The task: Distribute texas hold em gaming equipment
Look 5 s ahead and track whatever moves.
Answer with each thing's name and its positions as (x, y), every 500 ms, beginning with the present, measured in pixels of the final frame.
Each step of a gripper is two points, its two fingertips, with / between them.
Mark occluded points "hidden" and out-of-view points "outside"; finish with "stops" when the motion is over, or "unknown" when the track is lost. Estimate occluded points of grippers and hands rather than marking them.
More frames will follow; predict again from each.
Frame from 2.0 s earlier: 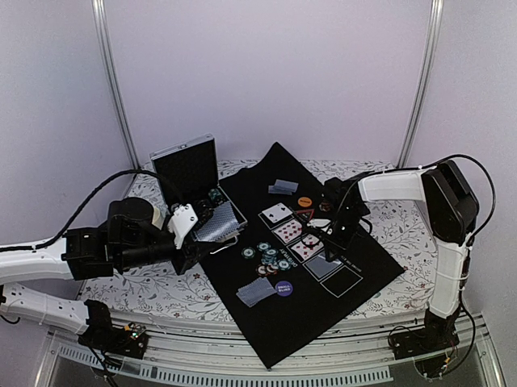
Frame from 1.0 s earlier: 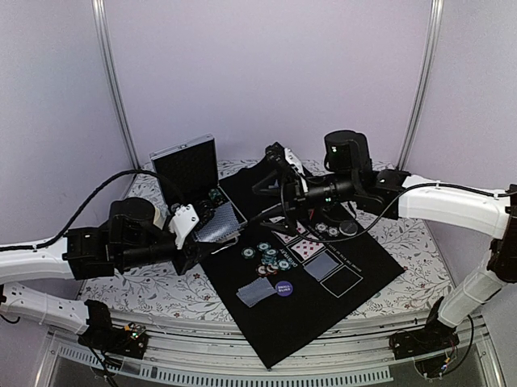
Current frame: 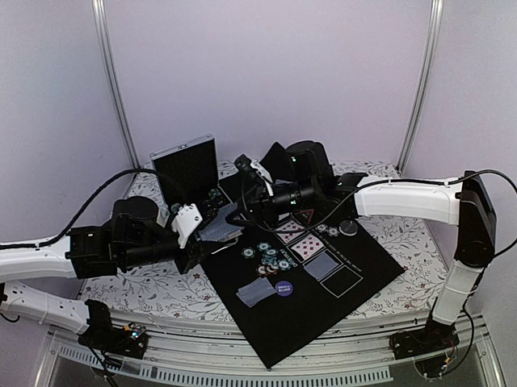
blue-backed playing card: (221, 223) (223, 221) (225, 219) (229, 216) (241, 211) (296, 213) (329, 265) (342, 287) stops
deck of blue-backed cards: (219, 226) (219, 226) (219, 226) (219, 225) (219, 224) (220, 224) (219, 225) (219, 229) (217, 243) (217, 253) (217, 249)
left gripper: (209, 224)/(220, 244) (209, 224)/(220, 244) (209, 224)/(220, 244) (209, 223)/(219, 243) (208, 223)/(218, 243) (208, 225)/(218, 244) (206, 226)/(217, 246) (206, 230)/(217, 250) (205, 243)/(214, 264) (205, 253)/(214, 273) (205, 250)/(216, 270)
right gripper: (231, 210)/(227, 220) (231, 215)/(232, 219) (235, 213)/(236, 216) (237, 209)/(239, 213) (252, 205)/(253, 209) (305, 209)/(306, 212) (335, 259)/(337, 261) (346, 280)/(349, 283) (337, 269)/(343, 274) (289, 219)/(295, 232) (237, 230)/(239, 244)

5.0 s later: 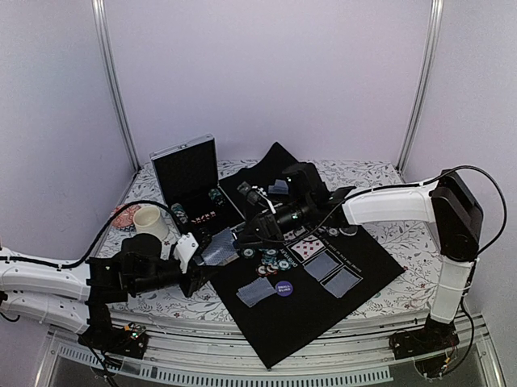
deck of blue-backed cards: (217, 248) (217, 248) (217, 250) (220, 265) (212, 262) (209, 268) (202, 281) stops
left gripper: (205, 250)/(216, 269) (205, 250)/(216, 269) (209, 240)/(215, 281) (195, 219)/(215, 262) (209, 225)/(218, 270) (211, 212)/(217, 260) (193, 206)/(205, 259) (193, 206)/(206, 259) (181, 192)/(196, 243) (143, 202)/(151, 226) (138, 204)/(145, 223)
right gripper: (233, 231)/(235, 245) (224, 241)/(223, 250) (219, 243)/(221, 249) (224, 254)/(224, 261) (216, 254)/(217, 260) (210, 257)/(212, 265) (197, 267)/(202, 274) (199, 262)/(205, 271) (220, 233)/(230, 245) (352, 201)/(359, 218) (392, 206)/(395, 227)

